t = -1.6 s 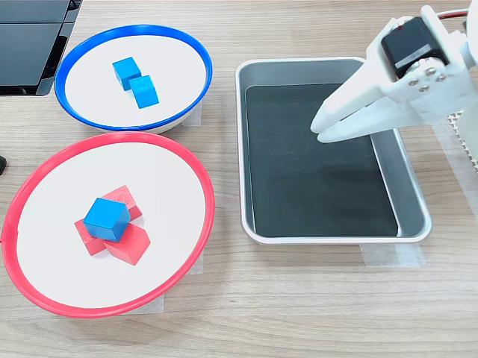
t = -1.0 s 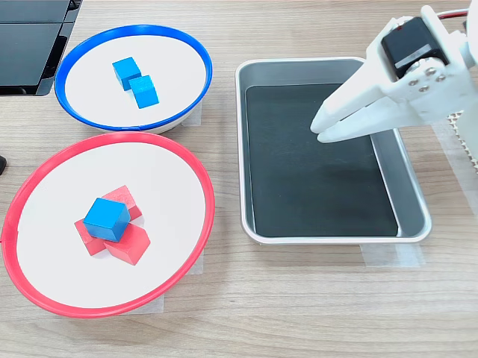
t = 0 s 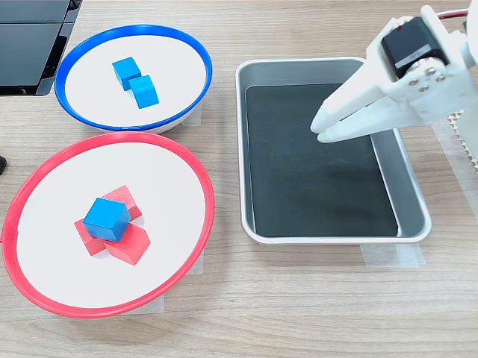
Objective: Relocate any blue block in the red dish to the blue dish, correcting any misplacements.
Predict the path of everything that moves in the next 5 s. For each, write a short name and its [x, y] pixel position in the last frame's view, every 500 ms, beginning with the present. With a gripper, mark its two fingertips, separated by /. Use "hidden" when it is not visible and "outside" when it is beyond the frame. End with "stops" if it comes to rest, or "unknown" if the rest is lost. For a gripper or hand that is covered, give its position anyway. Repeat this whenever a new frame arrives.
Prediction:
gripper: [301, 156]/[301, 156] [301, 156]/[301, 156] [302, 156]/[302, 156] [285, 103]/[285, 103] [198, 86]/[214, 80] [188, 129]/[209, 121] [129, 165]/[156, 156] [132, 225]/[161, 211] [125, 234]/[154, 219] [120, 248]/[150, 232] [124, 252]/[139, 243]

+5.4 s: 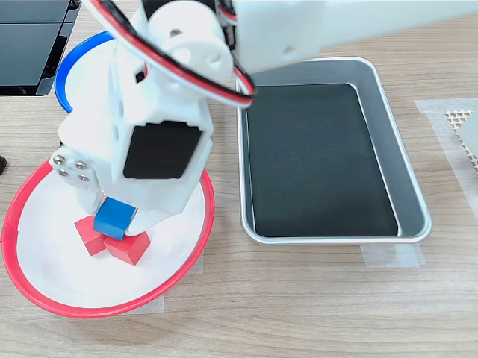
blue block: [114, 219] [87, 117] [174, 46] [160, 59] [143, 80] [132, 92] [124, 99] [118, 105] stops
gripper: [120, 252]/[121, 251] [88, 177]/[90, 177] [171, 88]/[172, 87] [164, 99]/[164, 99] [141, 117]/[142, 116] [149, 132]/[162, 123] [150, 104]/[151, 104] [256, 127]/[256, 127] [301, 152]/[301, 152] stops

